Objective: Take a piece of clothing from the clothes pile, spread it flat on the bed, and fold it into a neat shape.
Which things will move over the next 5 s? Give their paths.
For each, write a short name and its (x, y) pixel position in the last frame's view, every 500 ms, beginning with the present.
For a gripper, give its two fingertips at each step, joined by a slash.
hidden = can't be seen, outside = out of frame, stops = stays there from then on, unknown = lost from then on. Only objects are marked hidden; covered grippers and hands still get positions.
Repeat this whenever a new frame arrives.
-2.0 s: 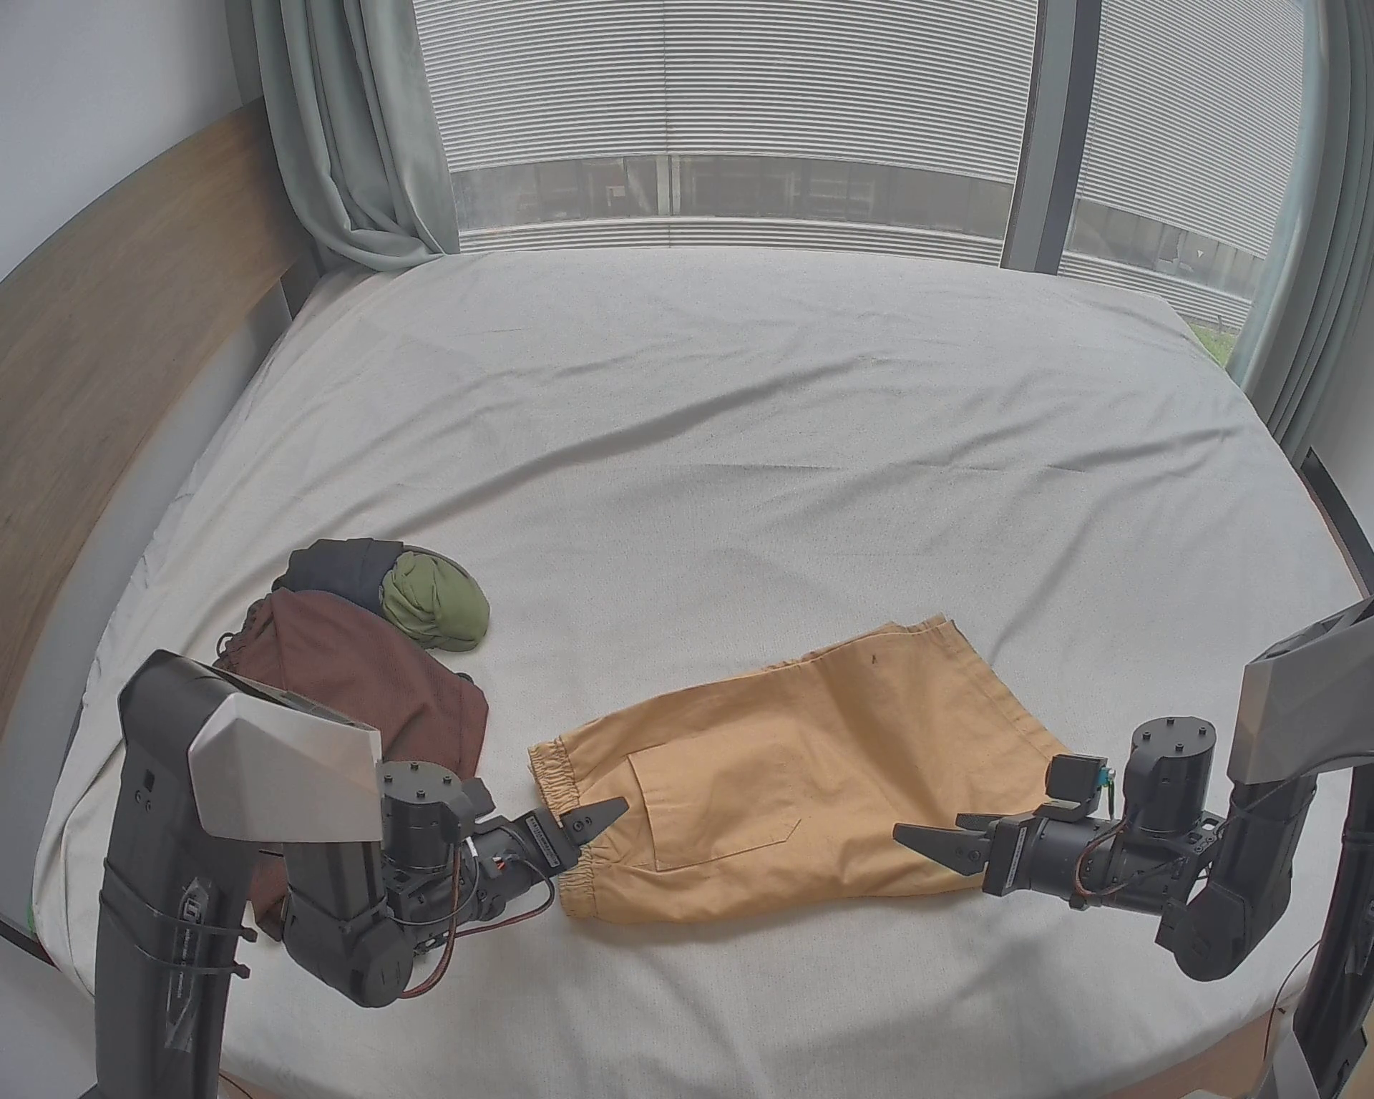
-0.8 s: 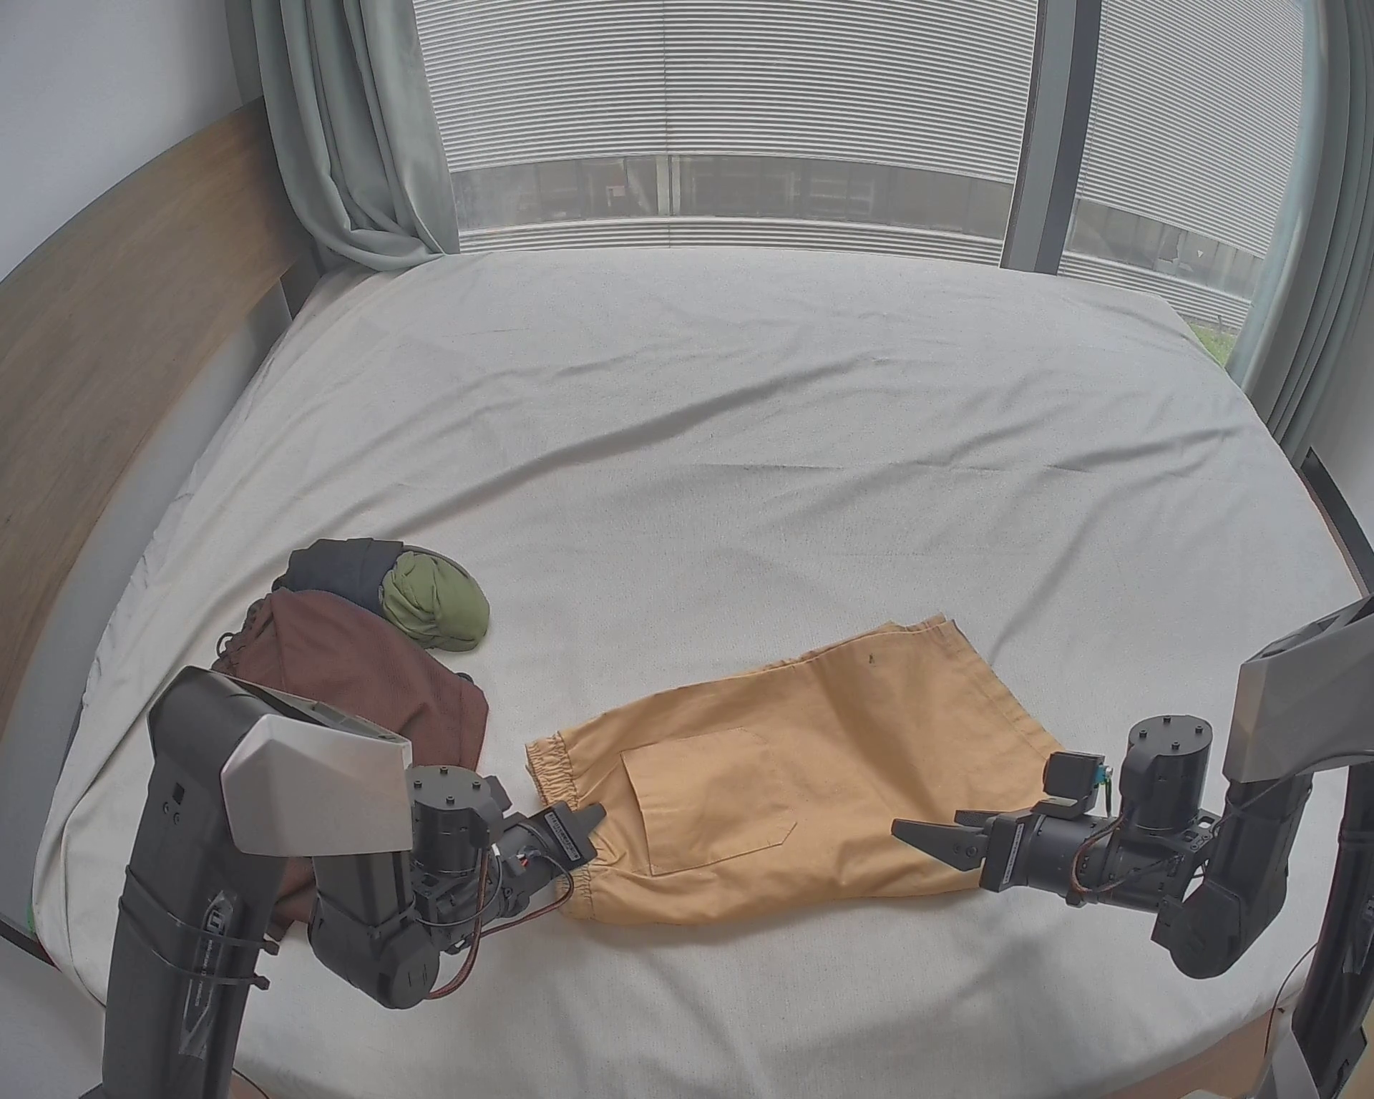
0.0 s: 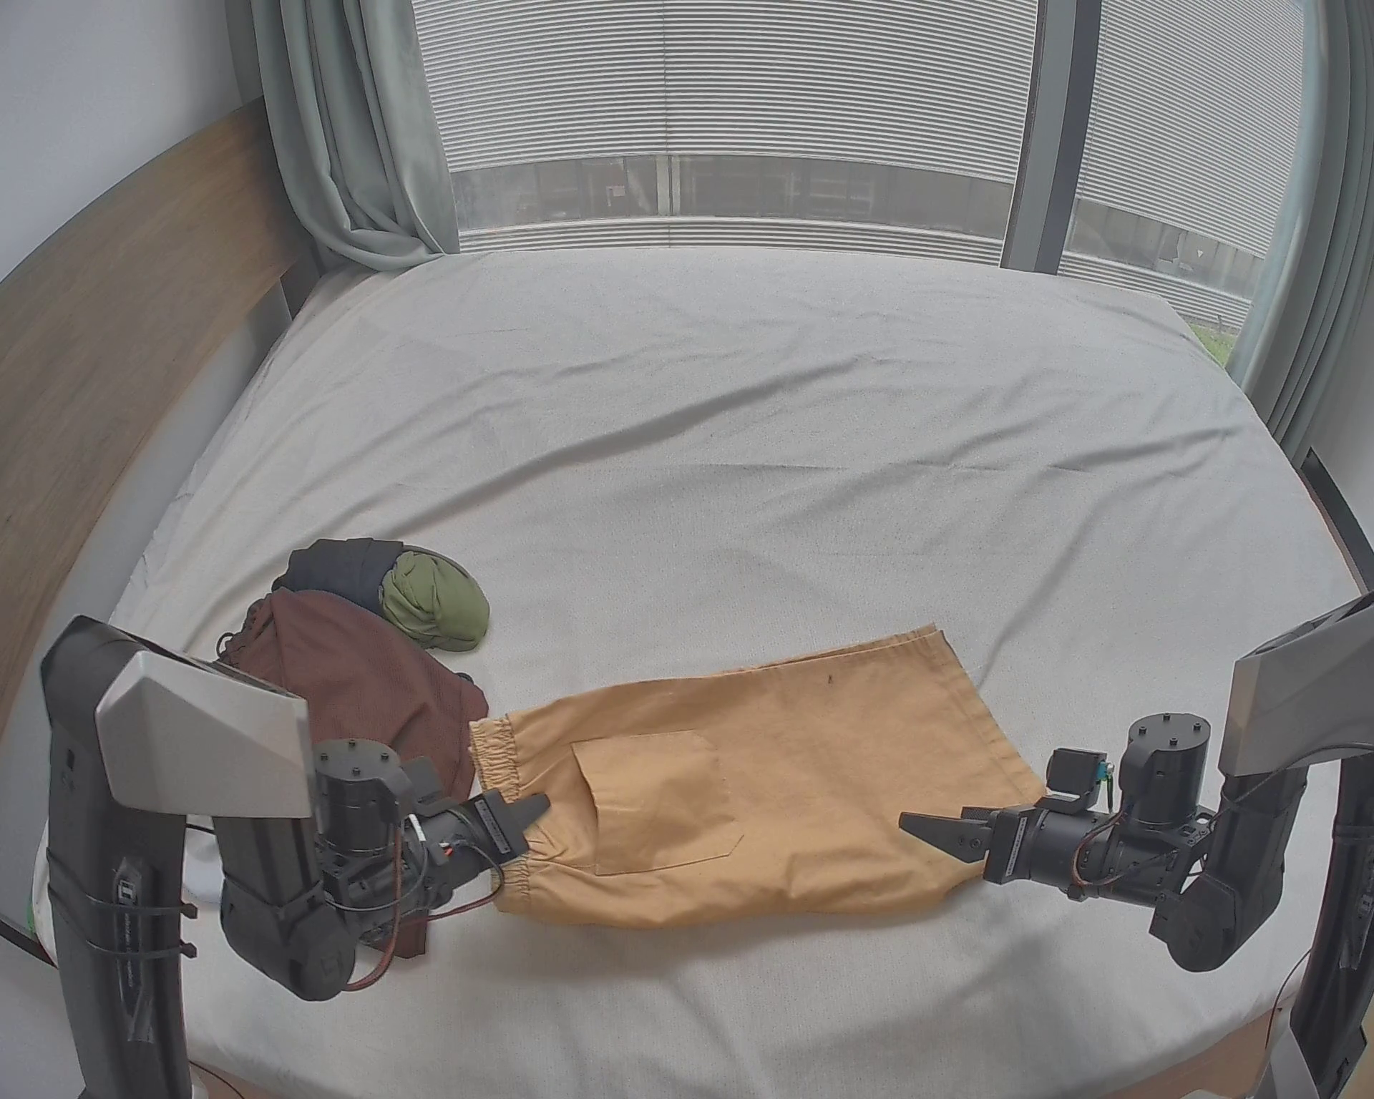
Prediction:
tan shorts: (769, 788) (698, 788) (688, 789) (704, 789) (729, 785) (753, 779) (776, 778) (794, 781) (807, 783) (814, 788) (817, 791)
robot's left gripper: (538, 802)/(547, 798) (463, 771)/(470, 767) (449, 772)/(457, 768) (509, 755)/(515, 748) (582, 734)/(588, 728) (635, 725)/(643, 719) (695, 712)/(703, 705) (753, 721)/(762, 714) (813, 727)/(822, 720) (842, 736)/(851, 728) (839, 750)/(886, 714)
robot's right gripper: (906, 813)/(967, 807) (900, 825)/(962, 818) (897, 833)/(959, 826) (894, 840)/(957, 832) (894, 842)/(956, 834) (898, 835)/(960, 828) (926, 793)/(985, 792) (935, 779)/(993, 780) (943, 767)/(1001, 770) stops

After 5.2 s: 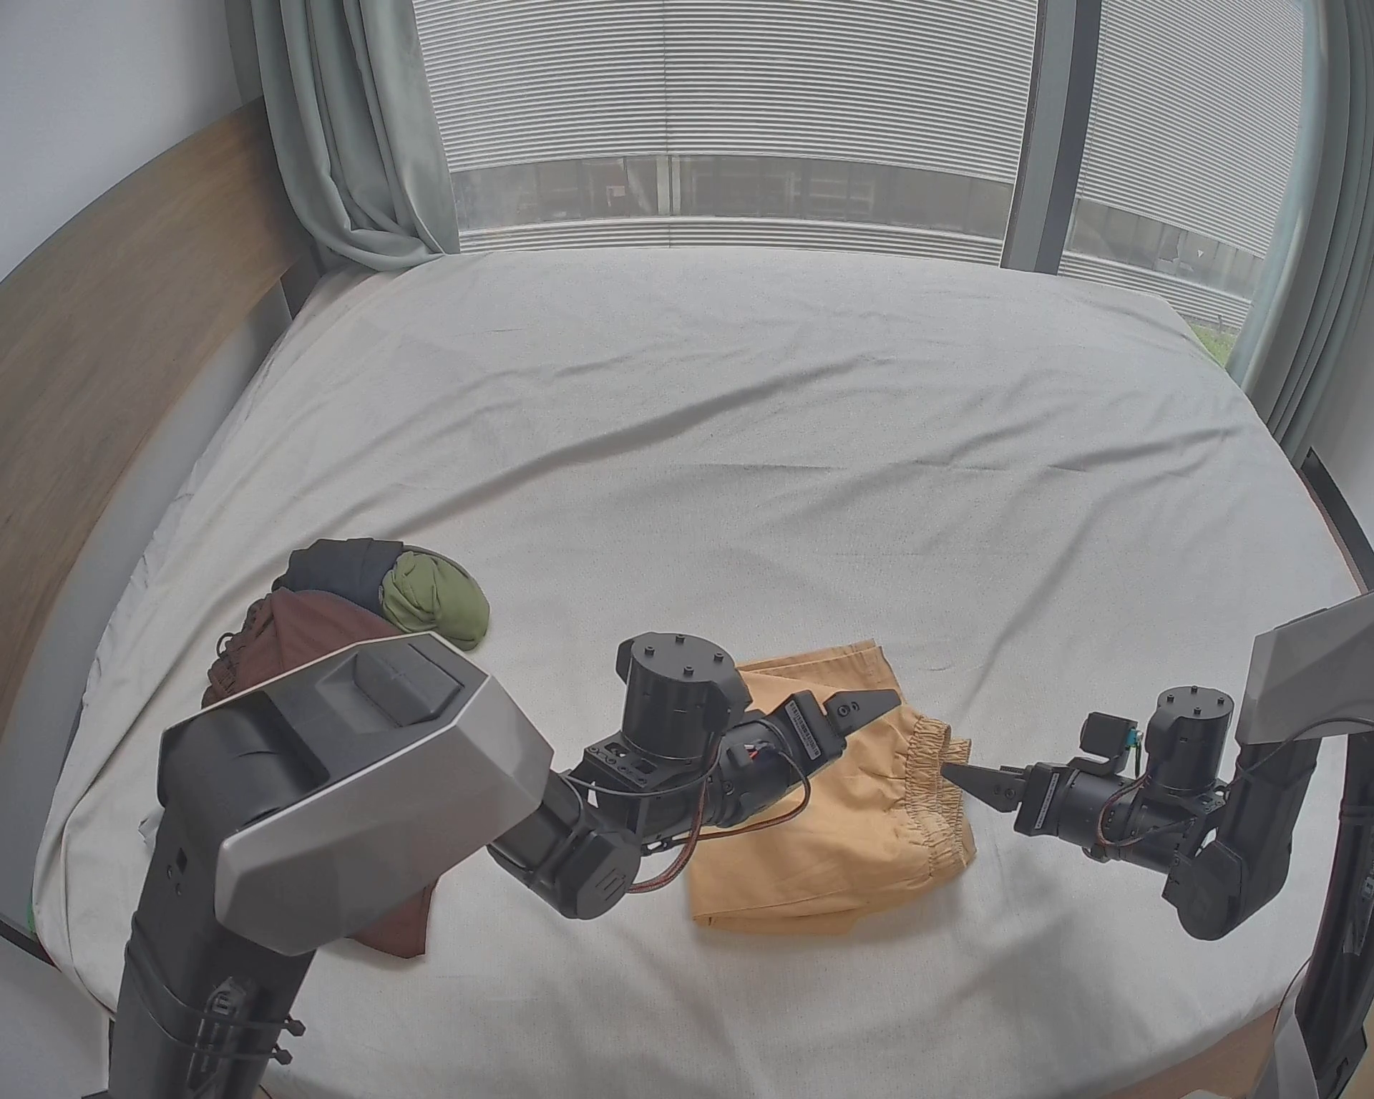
robot's left gripper: (821, 751)/(893, 697) (758, 767)/(837, 723) (660, 760)/(741, 723) (535, 741)/(604, 707) (447, 728)/(520, 724) (390, 768)/(470, 820) (389, 795)/(469, 848) stops
robot's right gripper: (947, 763)/(1004, 766) (942, 769)/(1000, 771) (937, 776)/(995, 778) (925, 785)/(984, 785) (920, 799)/(979, 798) (919, 810)/(978, 810) (910, 834)/(971, 836) (882, 848)/(942, 854) (869, 837)/(927, 846) (884, 845)/(899, 847) (868, 804)/(882, 807)

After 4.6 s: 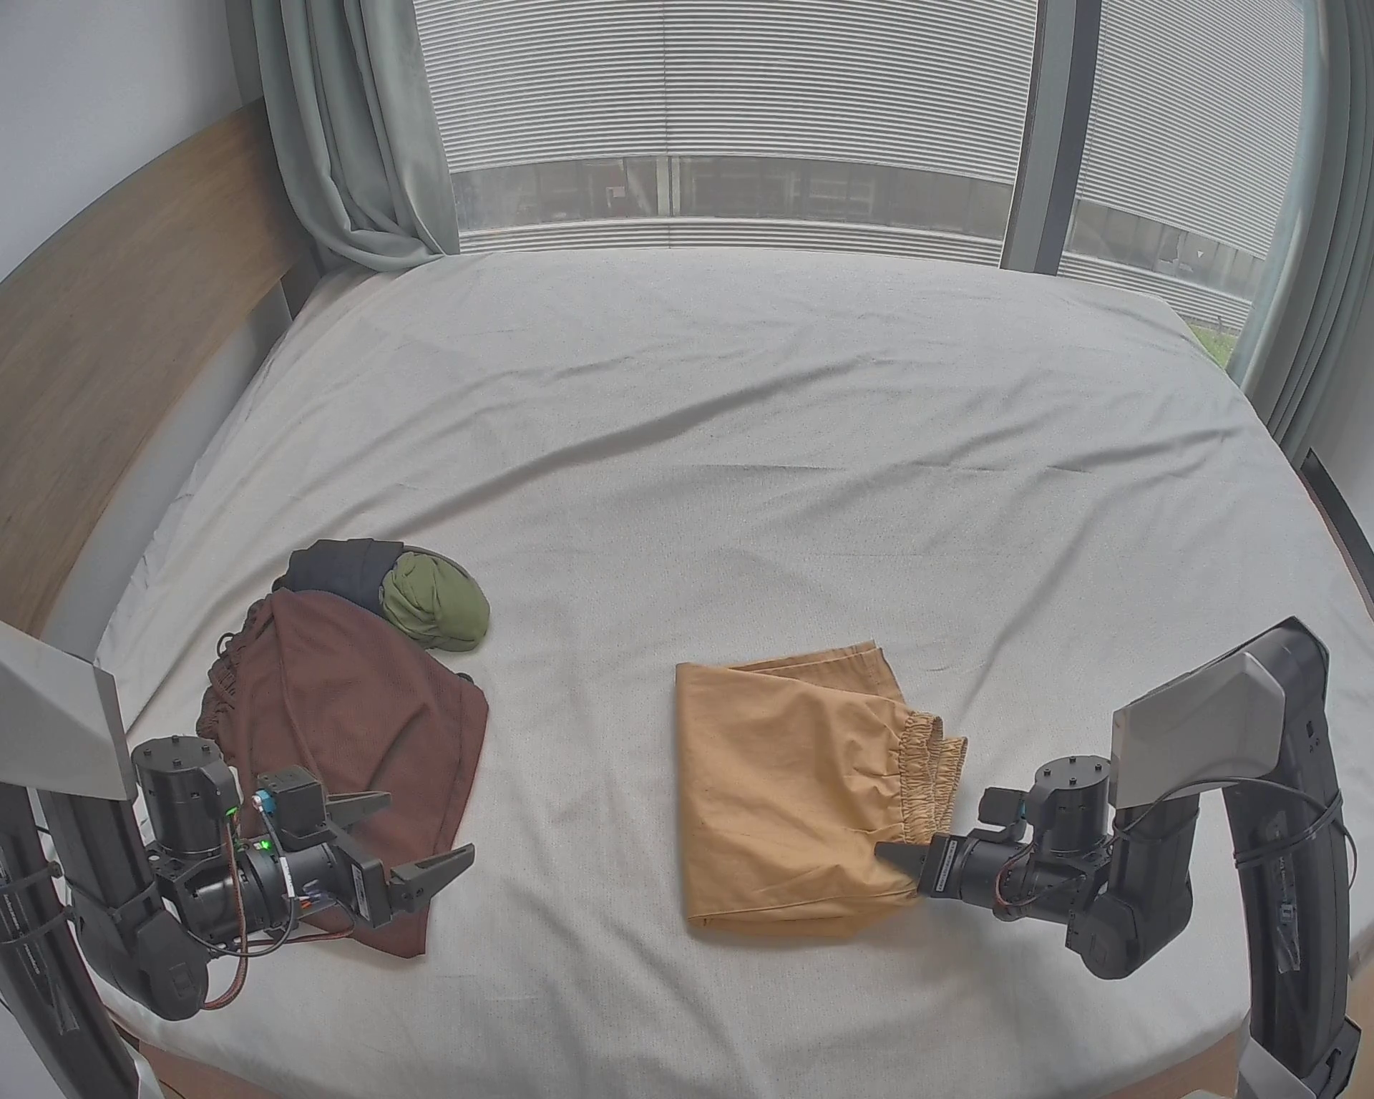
tan shorts: (811, 792) (802, 783) (799, 759) (797, 719) (786, 671) (766, 623) (750, 603) (735, 583) (726, 556) (704, 522) (719, 625)
robot's right gripper: (880, 844)/(894, 846) (866, 794)/(880, 796) (858, 748)/(871, 750) (843, 674)/(855, 677) (831, 619)/(842, 623) (802, 552)/(814, 559) (778, 532)/(791, 540) (760, 514)/(773, 522) (756, 488)/(769, 496) (733, 456)/(746, 465) (770, 587)/(782, 594)

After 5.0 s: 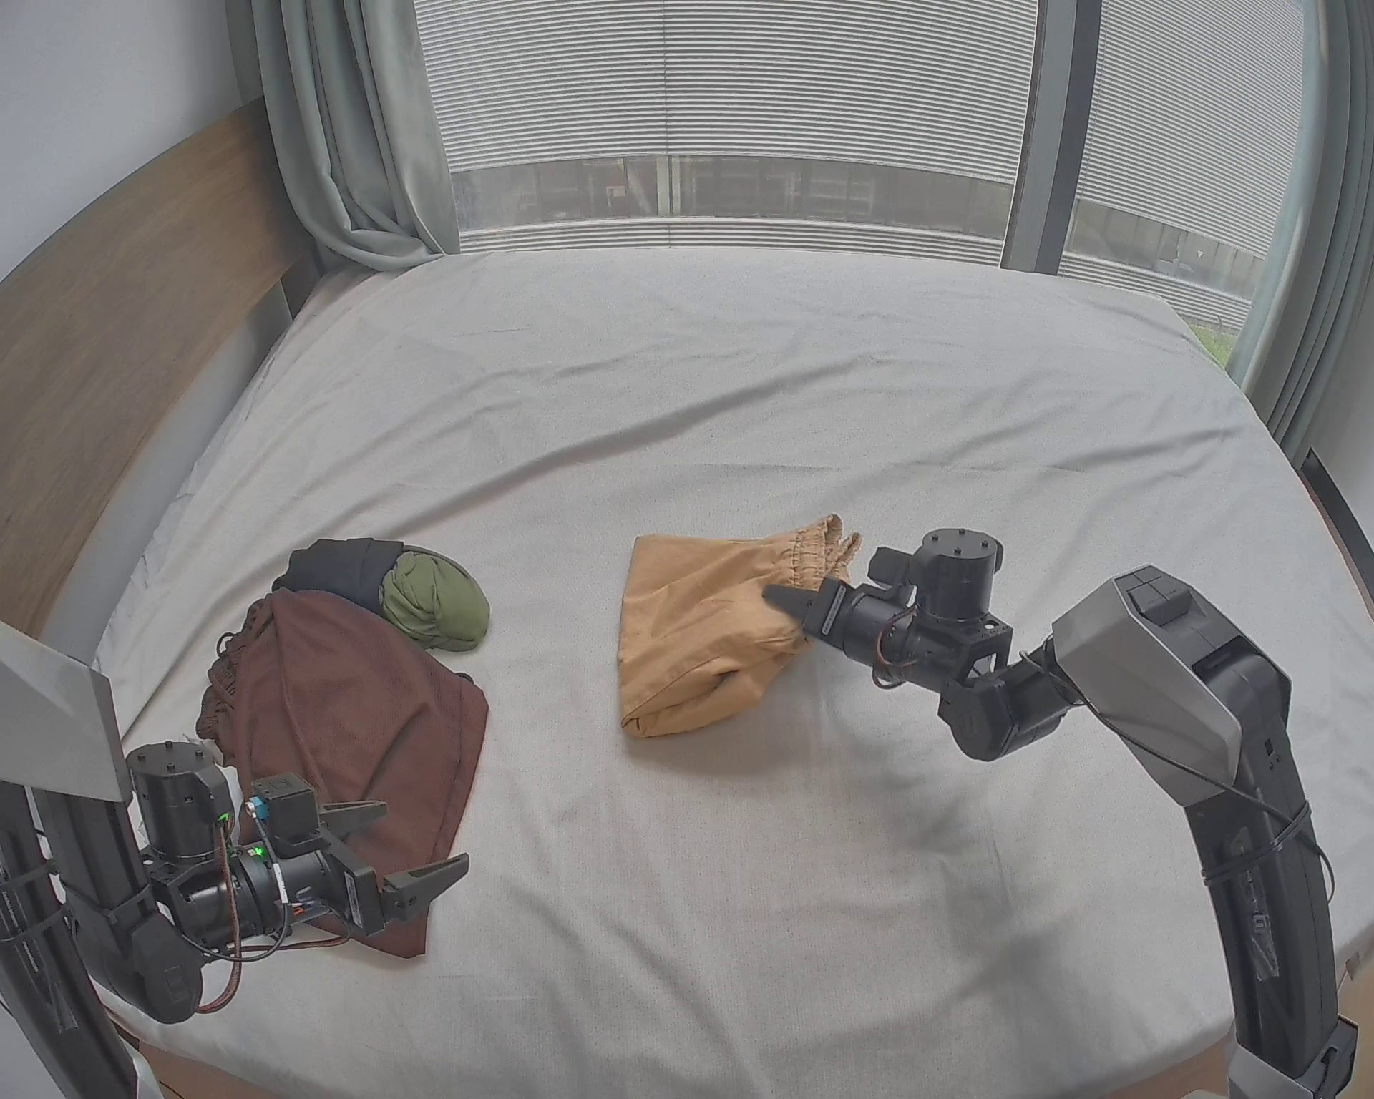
tan shorts: (719, 625) (741, 639) (748, 645) (751, 648) stops
robot's left gripper: (386, 806)/(464, 859) (388, 807)/(465, 861) (388, 806)/(465, 860) (386, 803)/(464, 857) (385, 801)/(463, 854) (385, 799)/(462, 853) (386, 804)/(463, 857) (395, 806)/(468, 861) (406, 774)/(473, 846) (400, 778)/(482, 877) (308, 883)/(385, 1014)
robot's right gripper: (770, 587)/(782, 594) (810, 643)/(822, 649) (802, 649)/(835, 665) (787, 751)/(848, 763) (724, 715)/(788, 725) (756, 586)/(812, 611) (789, 629)/(842, 654) (797, 624)/(852, 649) (850, 652)/(917, 654) (999, 721)/(1062, 677) (1129, 754)/(1178, 698)

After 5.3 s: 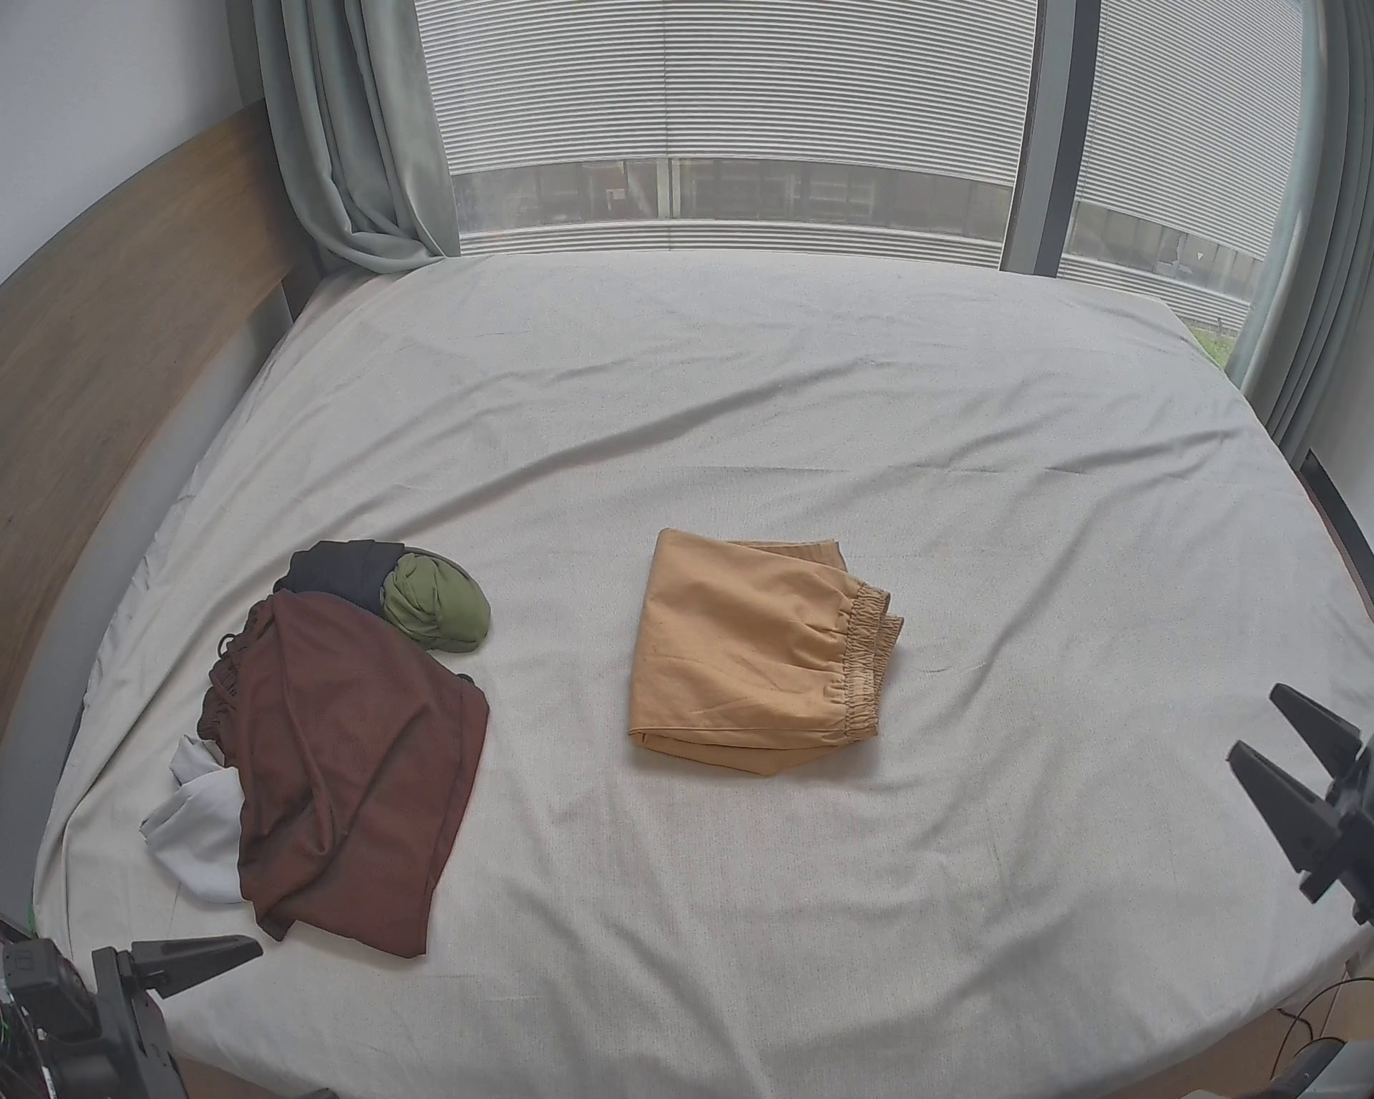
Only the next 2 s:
robot's left gripper: (256, 944)/(329, 1090) (219, 1005)/outside (160, 968)/(245, 1097) (83, 915)/(175, 984) (61, 919)/(158, 974)
robot's right gripper: (1243, 743)/(1281, 687) (1300, 898)/(1341, 816) (1299, 917)/(1361, 861) (1305, 907)/(1373, 865) (1303, 909)/(1373, 865)

